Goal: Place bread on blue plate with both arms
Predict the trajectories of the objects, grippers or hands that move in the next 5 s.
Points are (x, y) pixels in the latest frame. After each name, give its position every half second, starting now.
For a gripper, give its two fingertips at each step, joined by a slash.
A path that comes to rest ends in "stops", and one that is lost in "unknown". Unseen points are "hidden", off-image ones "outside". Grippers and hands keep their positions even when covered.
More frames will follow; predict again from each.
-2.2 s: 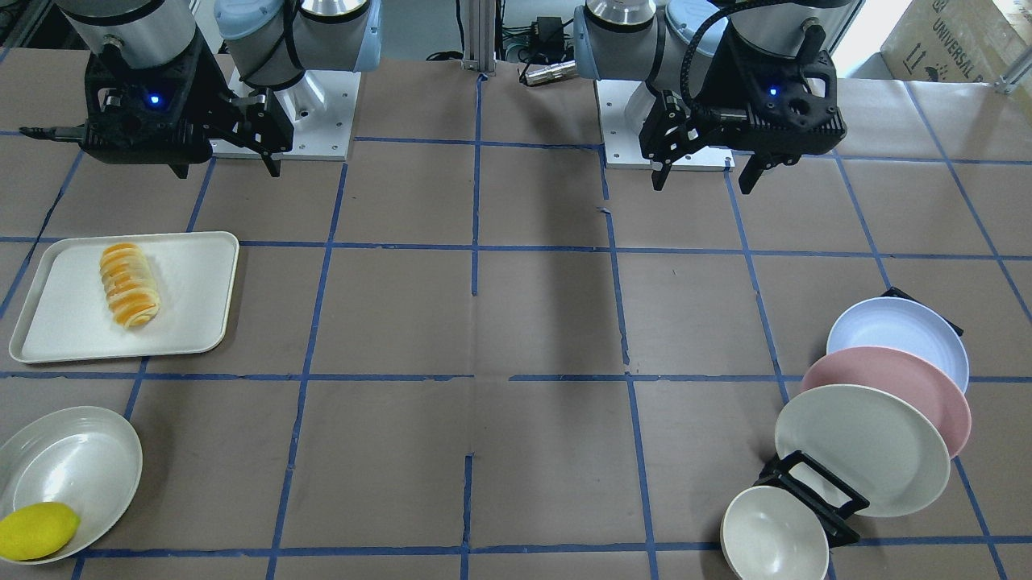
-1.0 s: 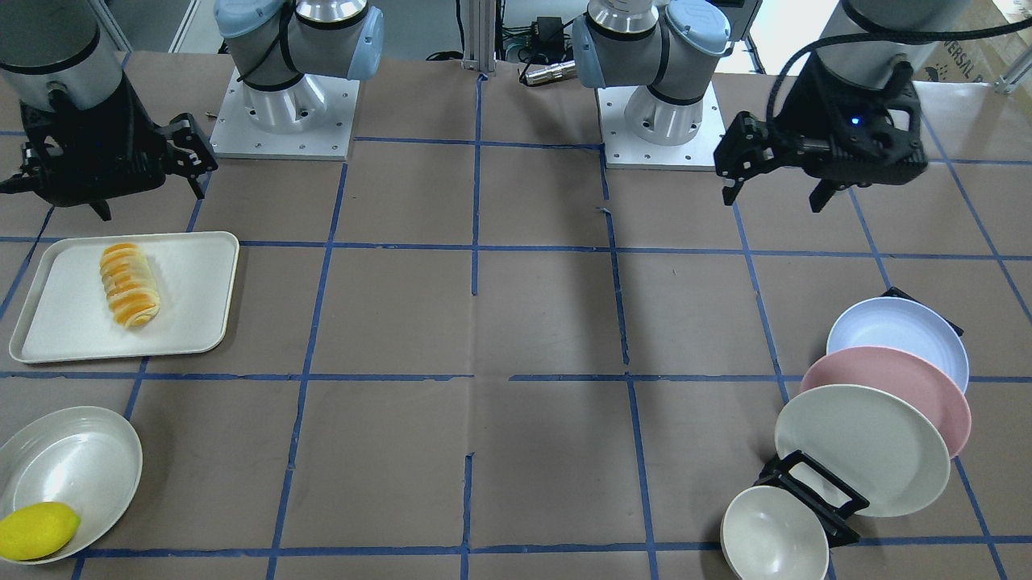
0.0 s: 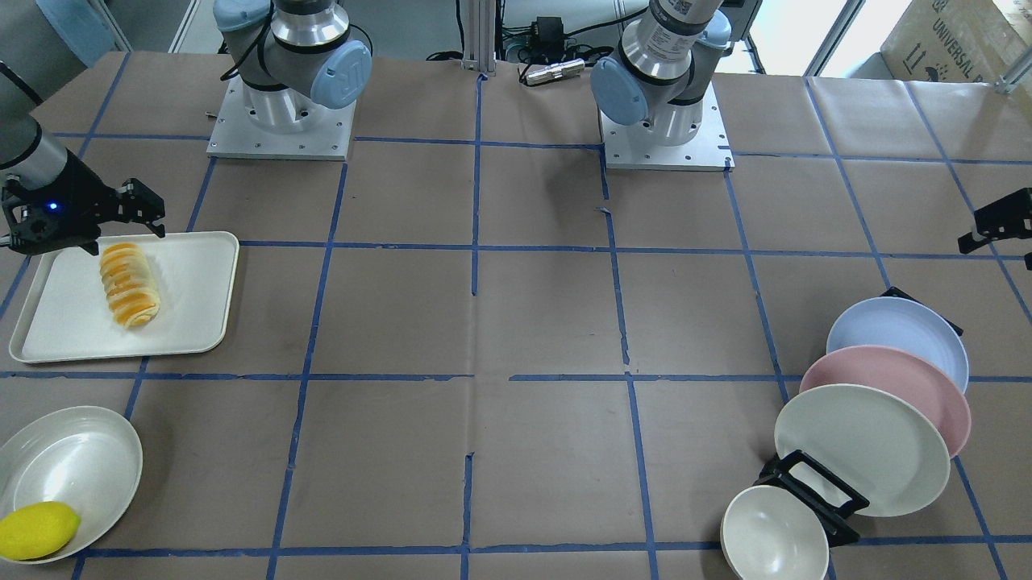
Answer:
striped bread roll: (129, 284) (129, 284) (129, 284) (129, 284) (128, 285) (115, 267) (82, 221) (59, 178) (165, 193) (241, 203) (258, 204)
blue plate: (897, 348) (897, 348) (897, 348) (897, 346) (897, 343) (905, 324) (928, 279) (941, 238) (817, 256) (687, 284) (543, 331)
robot's left gripper: (1025, 264)/(964, 248) (1030, 336)/(986, 315) (980, 378)/(943, 356) (958, 383)/(935, 369) (953, 379)/(946, 375) (958, 372)/(956, 371) (989, 339)/(986, 338) (1022, 262)/(1019, 261) (932, 276)/(929, 275) (750, 300)/(747, 298) (595, 347)/(592, 346)
robot's right gripper: (162, 235)/(100, 251) (162, 246)/(103, 260) (149, 261)/(92, 275) (154, 272)/(101, 285) (151, 278)/(128, 284) (109, 273)/(101, 274) (45, 231)/(36, 232) (74, 168)/(64, 168) (198, 169)/(188, 168) (257, 188)/(247, 187) (271, 182)/(261, 182)

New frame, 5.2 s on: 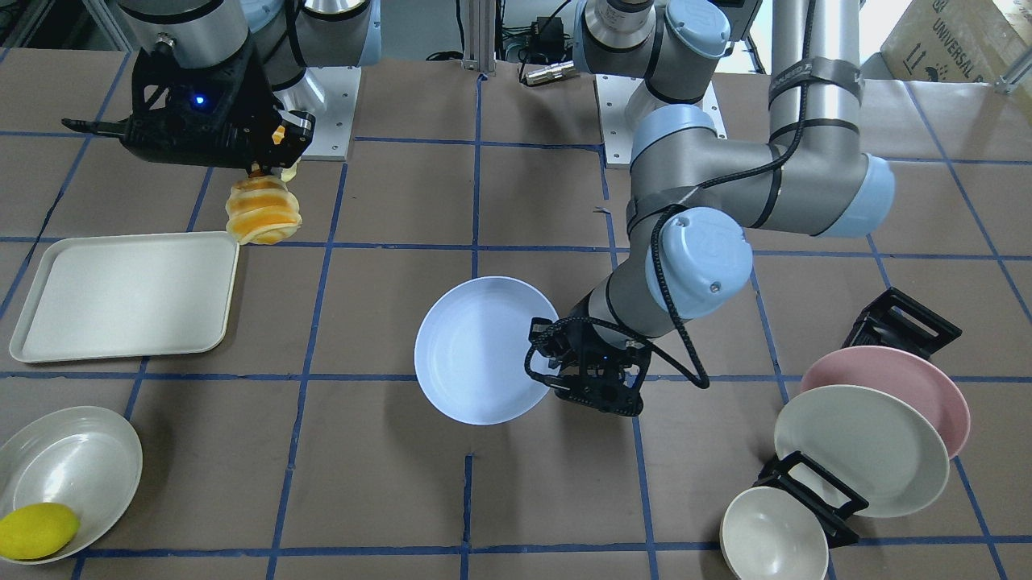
striped bread roll: (264, 205) (287, 238) (352, 291) (429, 333) (473, 353) (486, 360) (497, 368) (496, 378) (487, 386) (478, 394) (476, 396)
blue plate: (487, 350) (476, 372) (479, 387) stops
robot's left gripper: (560, 360)/(557, 359) (538, 384)/(535, 383) (550, 405)/(537, 402) (652, 365)/(585, 357) (716, 293)/(638, 287) (714, 247)/(640, 239) (716, 246)/(641, 241) (725, 235)/(647, 233) stops
robot's right gripper: (275, 183)/(265, 183) (294, 214)/(285, 213) (357, 267)/(348, 267) (429, 306)/(420, 306) (486, 339)/(478, 341) (492, 348)/(486, 351) (494, 359)/(488, 362) (492, 370)/(487, 374) (500, 358)/(470, 383) (502, 348)/(455, 385) (417, 317)/(348, 348)

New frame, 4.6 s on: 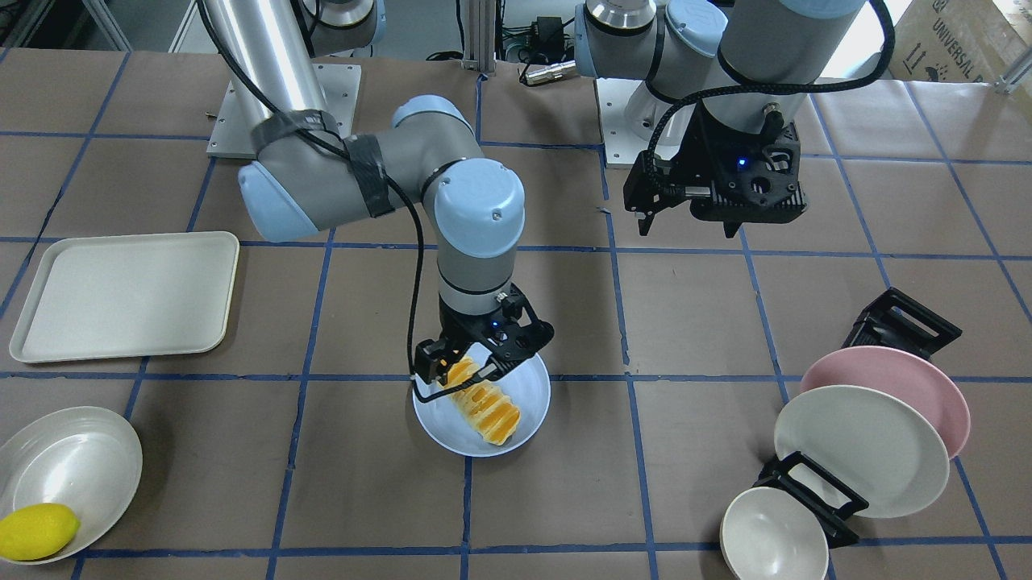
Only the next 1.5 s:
robot's right gripper: (493, 342)/(443, 378) (382, 311)/(305, 339) (263, 244)/(172, 257) (264, 160)/(178, 168)

